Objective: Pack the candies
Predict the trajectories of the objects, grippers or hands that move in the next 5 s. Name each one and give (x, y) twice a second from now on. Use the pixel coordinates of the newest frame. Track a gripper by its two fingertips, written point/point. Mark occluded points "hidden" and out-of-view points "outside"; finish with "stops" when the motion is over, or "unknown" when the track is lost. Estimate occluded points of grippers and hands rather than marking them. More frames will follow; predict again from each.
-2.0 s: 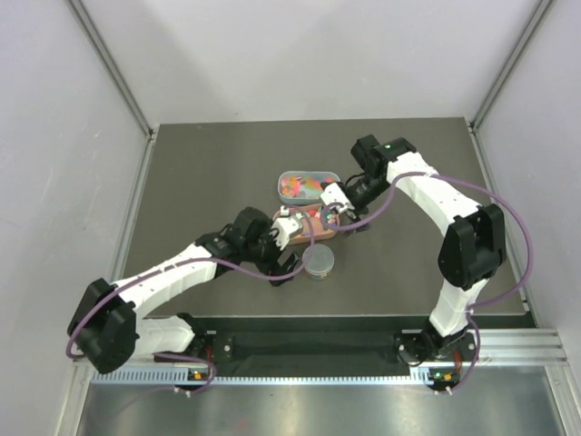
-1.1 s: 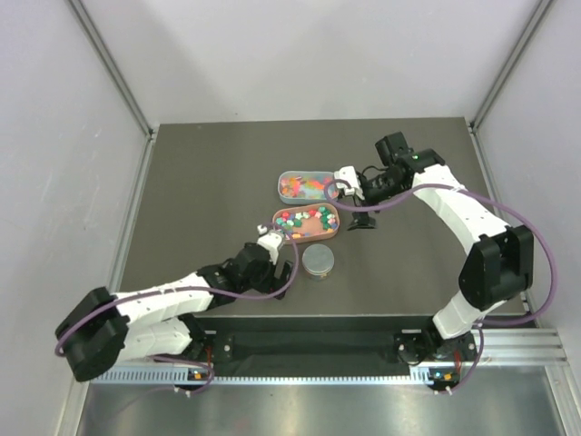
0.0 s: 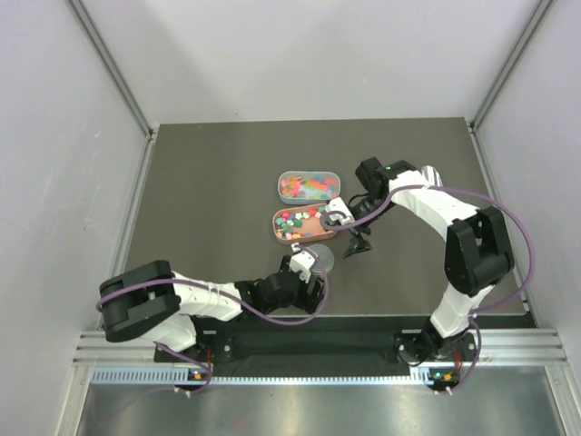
clear candy jar: (318, 263) (318, 263) (320, 263) (322, 262) (326, 261) (333, 260) (337, 259) (340, 257) (342, 258) stops
round silver jar lid: (319, 259) (319, 259) (320, 258) (322, 258) (326, 257) (334, 255) (338, 254) (341, 254) (343, 254) stops
robot's left gripper: (302, 280)/(323, 296) (296, 278)/(319, 297) (287, 264)/(306, 288) (297, 265)/(303, 287) (306, 268)/(309, 283) (320, 254)/(325, 274) (325, 257)/(337, 284) (323, 252)/(338, 275) (329, 254)/(343, 278) stops
robot's right gripper: (342, 257)/(326, 232) (340, 255)/(324, 231) (345, 249)/(333, 225) (353, 240)/(345, 215) (362, 231)/(357, 206) (369, 230)/(366, 205) (370, 232)/(366, 208) (366, 242)/(353, 219) (354, 245)/(338, 223) (358, 257)/(340, 236) (359, 262)/(340, 240)

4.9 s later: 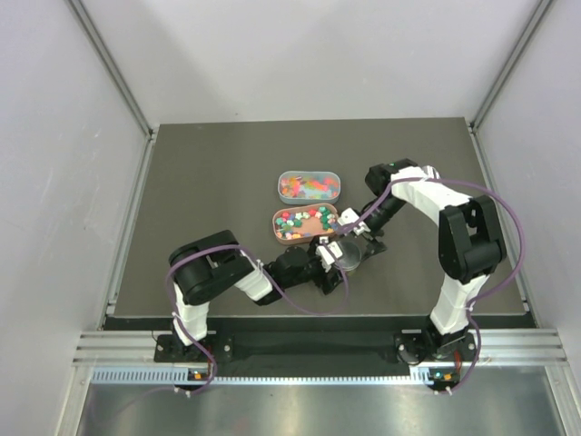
robot's right gripper: (360, 261)/(341, 239) (359, 263)/(340, 243) (358, 264)/(339, 244) (356, 264)/(341, 245) (352, 268)/(343, 245) (346, 271)/(342, 248) (342, 277)/(340, 249) (354, 271)/(349, 243) (371, 266)/(365, 241) (375, 252)/(371, 228) (368, 223)/(364, 209)

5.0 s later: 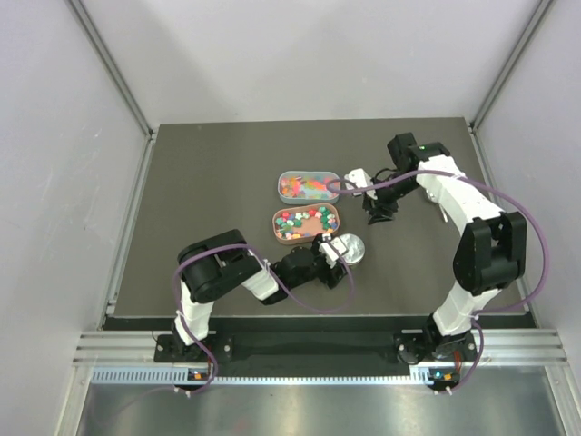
robot's right gripper: (368, 223)/(364, 209) (352, 232)/(351, 230) (341, 249)/(340, 248) (353, 236)/(353, 236) (356, 241)/(356, 241) (359, 237)/(359, 235) (367, 245)/(356, 217) (368, 252)/(351, 229) (372, 260)/(356, 236) (373, 267)/(359, 239) (371, 265)/(359, 237)

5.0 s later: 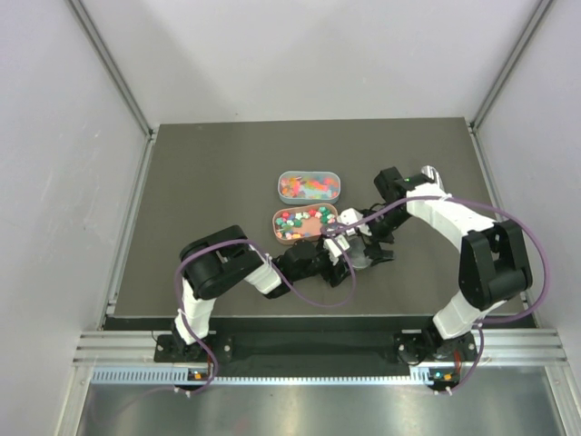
robot's right gripper: (371, 265)/(359, 237) (365, 255)/(357, 227) (365, 254)/(357, 226) (360, 261)/(351, 232) (354, 283)/(340, 256) (366, 255)/(358, 225) (372, 250)/(355, 223) (367, 259)/(347, 235) (366, 259)/(347, 235) (365, 259)/(350, 238) (363, 261)/(352, 239)

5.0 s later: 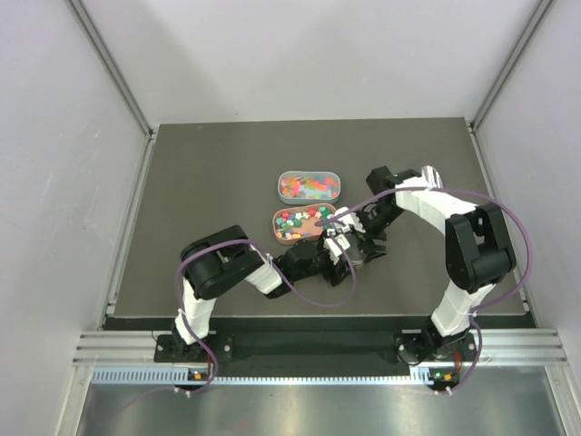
robot's right gripper: (363, 261)/(352, 239) (359, 264)/(357, 242) (356, 275)/(360, 250) (371, 270)/(371, 244) (382, 257)/(372, 229) (372, 247)/(358, 221) (370, 251)/(352, 226) (375, 258)/(356, 234) (375, 256)/(357, 234) (372, 257)/(357, 236) (368, 259)/(361, 236)

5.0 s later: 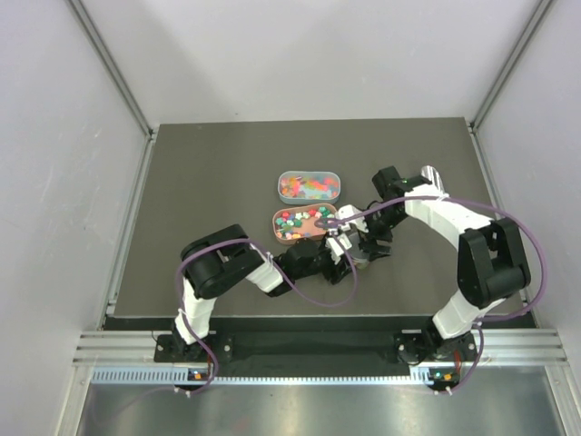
robot's right gripper: (368, 259)/(362, 236) (364, 261)/(367, 240) (365, 261)/(370, 235) (377, 273)/(373, 245) (384, 249)/(378, 222) (375, 249)/(357, 224) (371, 254)/(350, 231) (370, 255)/(351, 235) (369, 256)/(354, 236) (365, 257)/(358, 236) (362, 259)/(360, 237)

